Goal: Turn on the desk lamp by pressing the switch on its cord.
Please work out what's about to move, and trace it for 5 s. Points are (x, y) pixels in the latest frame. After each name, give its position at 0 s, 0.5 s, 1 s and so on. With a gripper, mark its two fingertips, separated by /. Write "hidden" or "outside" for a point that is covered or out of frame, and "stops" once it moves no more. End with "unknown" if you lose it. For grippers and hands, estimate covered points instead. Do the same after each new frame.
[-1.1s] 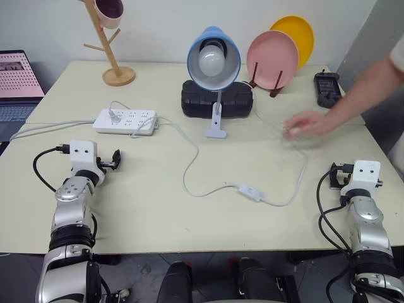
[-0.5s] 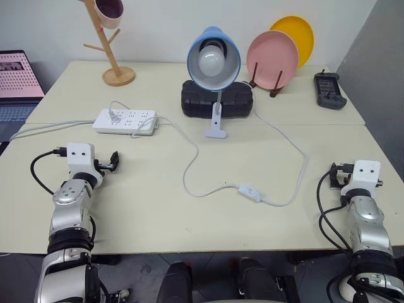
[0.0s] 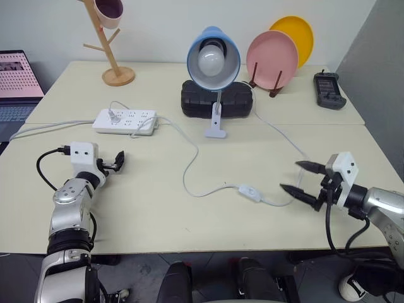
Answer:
white inline cord switch: (250, 193) (249, 193) (249, 193) (249, 193) (250, 194) (250, 192) (251, 191) (243, 169) (236, 152) (234, 150) (233, 151)
left gripper: (90, 151)/(123, 151) (167, 175)/(171, 204) (180, 171)/(182, 203) (180, 170)/(184, 201) (181, 169)/(185, 200) (182, 169)/(187, 198) (184, 168)/(189, 197) (202, 157)/(211, 169) (224, 153)/(232, 149) (226, 152)/(235, 143) (226, 153)/(231, 145)
right gripper: (280, 184)/(295, 162) (264, 201)/(272, 176) (246, 206)/(254, 182) (249, 199)/(253, 189) (250, 201)/(254, 190) (251, 200)/(255, 189) (252, 199)/(256, 188) (243, 177)/(249, 167) (235, 161)/(242, 151) (233, 160)/(240, 150) (231, 161)/(239, 150)

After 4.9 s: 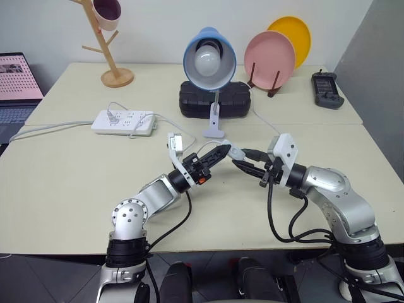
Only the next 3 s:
white inline cord switch: (234, 150) (231, 152) (230, 152) (232, 152) (232, 152) (237, 162) (239, 169)
left gripper: (226, 153)/(231, 145) (227, 153)/(233, 146) (230, 155)/(237, 149) (227, 155)/(233, 148) (224, 165)/(230, 160) (186, 169)/(201, 191) (174, 158)/(186, 184)
right gripper: (232, 160)/(239, 150) (230, 162)/(237, 151) (230, 162)/(237, 151) (230, 163)/(238, 151) (231, 162)/(239, 152) (237, 170)/(243, 160) (245, 188)/(251, 165)

